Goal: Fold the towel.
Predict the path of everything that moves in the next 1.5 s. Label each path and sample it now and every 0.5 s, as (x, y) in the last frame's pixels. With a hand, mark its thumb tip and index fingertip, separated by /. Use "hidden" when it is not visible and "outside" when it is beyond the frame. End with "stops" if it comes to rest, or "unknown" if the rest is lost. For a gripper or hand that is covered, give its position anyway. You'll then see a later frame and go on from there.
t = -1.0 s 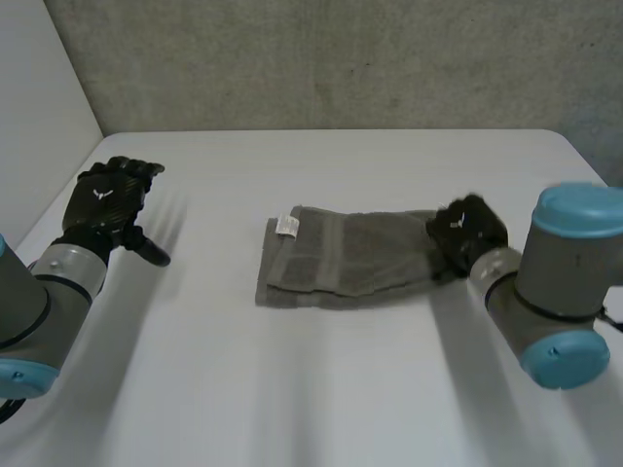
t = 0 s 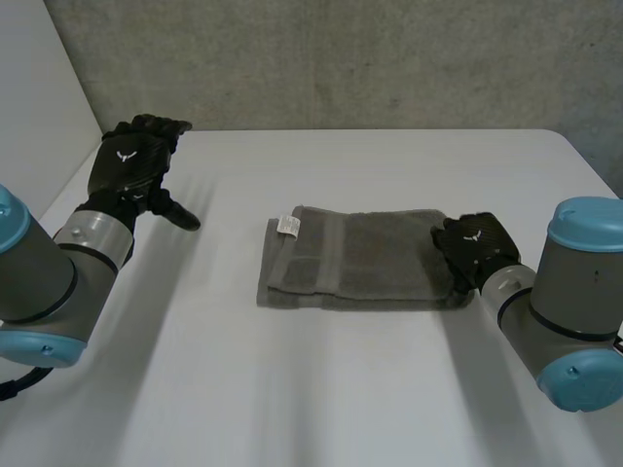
gray towel: (362, 259) (338, 254) (322, 257) (323, 259)
left robot hand: (197, 225)/(189, 125) (201, 200)/(190, 95) (219, 183)/(208, 75) (287, 266)/(285, 177)
right robot hand: (447, 294)/(434, 232) (368, 237)/(349, 191) (308, 257)/(285, 209) (352, 286)/(334, 218)

